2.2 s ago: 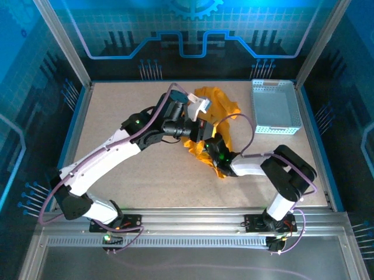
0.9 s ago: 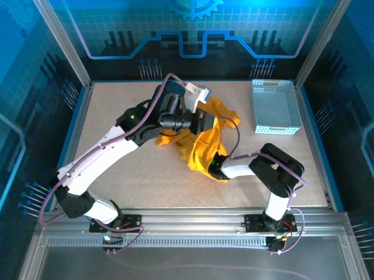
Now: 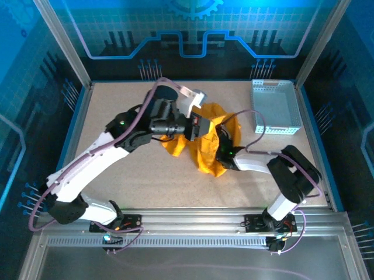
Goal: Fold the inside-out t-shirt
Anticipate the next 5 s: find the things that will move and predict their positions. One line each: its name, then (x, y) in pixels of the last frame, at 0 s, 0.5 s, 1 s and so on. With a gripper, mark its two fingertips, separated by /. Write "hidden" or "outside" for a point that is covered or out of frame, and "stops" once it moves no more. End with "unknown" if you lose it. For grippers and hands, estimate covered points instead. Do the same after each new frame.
orange t-shirt: (206, 136) (202, 143) (212, 128) (212, 125) (209, 123) (202, 121) (200, 129) (206, 144) (208, 147) (205, 155) (205, 159)
robot's left gripper: (213, 125)/(213, 125) (223, 121)/(223, 121) (228, 139)/(228, 139) (226, 140)/(226, 140) (234, 146)/(234, 146) (222, 132)/(222, 132) (175, 84)/(175, 84) (175, 114)/(175, 114) (174, 124)/(174, 124) (174, 121)/(175, 121) (166, 137)/(185, 134)
robot's right gripper: (219, 132)/(233, 134) (191, 140)/(206, 137) (205, 125)/(220, 127) (210, 128)/(224, 130) (198, 113)/(213, 117) (196, 124)/(209, 127) (203, 150)/(217, 150) (211, 161)/(224, 162) (208, 152)/(221, 154) (200, 167)/(208, 166) (199, 166)/(208, 165)

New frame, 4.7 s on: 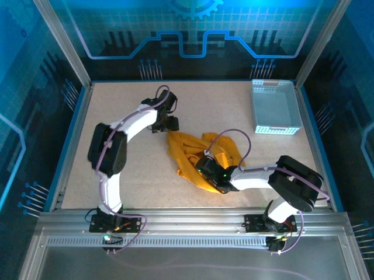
orange t-shirt: (205, 159) (206, 159) (203, 157) (201, 156) (199, 156) (198, 156) (193, 156) (187, 157) (183, 156) (183, 155) (185, 158)
robot's left gripper: (161, 130)/(174, 129) (171, 154)/(189, 150) (184, 157)/(190, 155) (170, 168)/(170, 168) (159, 164)/(159, 164) (156, 171)/(156, 171) (161, 171)/(162, 171) (157, 169)/(157, 169) (135, 159)/(136, 158) (138, 158)/(146, 154) (170, 152)/(184, 156)
robot's right gripper: (202, 167)/(211, 166) (195, 165)/(204, 164) (194, 164)/(204, 164) (205, 160)/(217, 161) (207, 153)/(218, 155) (214, 153)/(228, 158) (193, 148)/(209, 151) (195, 153)/(197, 153) (211, 144)/(211, 144) (214, 156)/(215, 156) (214, 151)/(214, 151)

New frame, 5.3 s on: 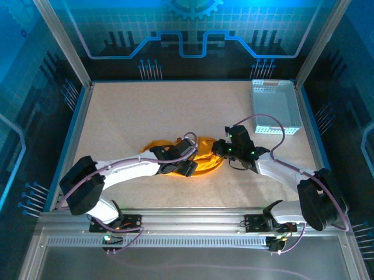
orange t-shirt: (185, 156) (186, 157) (189, 153) (191, 149) (192, 149) (187, 162) (186, 162) (181, 153) (181, 155) (180, 159) (180, 158)
robot's left gripper: (176, 157)/(191, 166) (184, 150)/(197, 157) (185, 151)/(197, 158) (183, 133)/(184, 133) (168, 124)/(168, 124) (154, 149)/(154, 149) (152, 149)/(152, 149) (132, 136)/(132, 136) (126, 139)/(126, 138) (122, 148)/(122, 148) (132, 142)/(148, 138)
robot's right gripper: (213, 147)/(213, 147) (213, 149)/(213, 149) (213, 149)/(213, 149) (212, 138)/(212, 138) (208, 121)/(209, 121) (190, 149)/(198, 144) (194, 160)/(198, 158) (215, 133)/(215, 133) (230, 131)/(230, 131) (237, 145)/(237, 145) (225, 147)/(225, 147)

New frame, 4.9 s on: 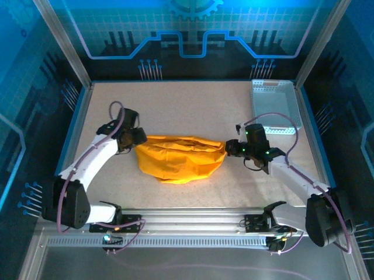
orange t-shirt: (180, 157) (179, 159) (179, 159) (176, 162) (173, 166) (173, 165) (179, 153) (193, 158) (200, 168) (200, 171) (200, 173)
robot's left gripper: (126, 144)/(140, 138) (162, 145)/(175, 144) (172, 146)/(180, 145) (162, 154)/(162, 154) (147, 184)/(147, 184) (145, 182)/(146, 182) (131, 134)/(131, 134) (145, 102)/(145, 102) (156, 164)/(156, 164) (159, 159)/(159, 159) (159, 159)/(159, 159)
robot's right gripper: (226, 145)/(226, 145) (220, 152)/(220, 152) (221, 154)/(221, 154) (223, 155)/(229, 155) (179, 150)/(190, 143) (179, 162)/(180, 161) (211, 126)/(211, 126) (227, 119)/(227, 118) (215, 165)/(221, 164) (189, 163)/(199, 155) (181, 167)/(186, 161)

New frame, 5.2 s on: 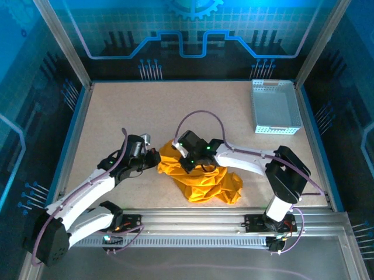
robot's left gripper: (159, 157)/(159, 157) (159, 149)/(161, 149) (165, 145)/(175, 145) (183, 156)/(191, 159) (189, 150)/(197, 153) (191, 151)/(199, 153) (186, 152)/(194, 155) (182, 153)/(188, 154) (185, 149)/(185, 149) (170, 161)/(170, 161) (172, 160)/(172, 160)
robot's right gripper: (183, 162)/(184, 162) (191, 143)/(191, 143) (197, 134)/(197, 134) (195, 130)/(195, 130) (195, 130)/(196, 130) (197, 131)/(198, 131) (198, 132)/(198, 132) (195, 131)/(195, 131) (198, 131)/(198, 131) (191, 142)/(198, 138) (184, 161)/(189, 156)

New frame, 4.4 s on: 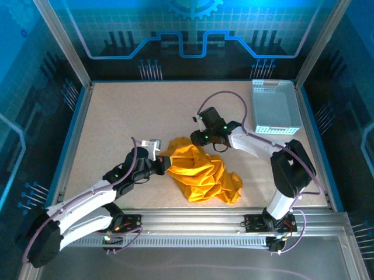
robot's left gripper: (171, 159)/(171, 159) (172, 160)/(172, 160) (171, 159)/(172, 159) (164, 141)/(164, 141) (166, 146)/(166, 146) (161, 156)/(161, 156) (158, 153)/(158, 153) (166, 141)/(166, 141) (155, 152)/(171, 151) (174, 160)/(189, 162) (184, 155)/(185, 155)
robot's right gripper: (194, 139)/(201, 137) (183, 158)/(188, 153) (188, 160)/(188, 160) (191, 143)/(191, 143) (182, 150)/(189, 144) (172, 166)/(178, 160) (177, 152)/(177, 152) (193, 156)/(194, 156) (195, 153)/(195, 153) stops

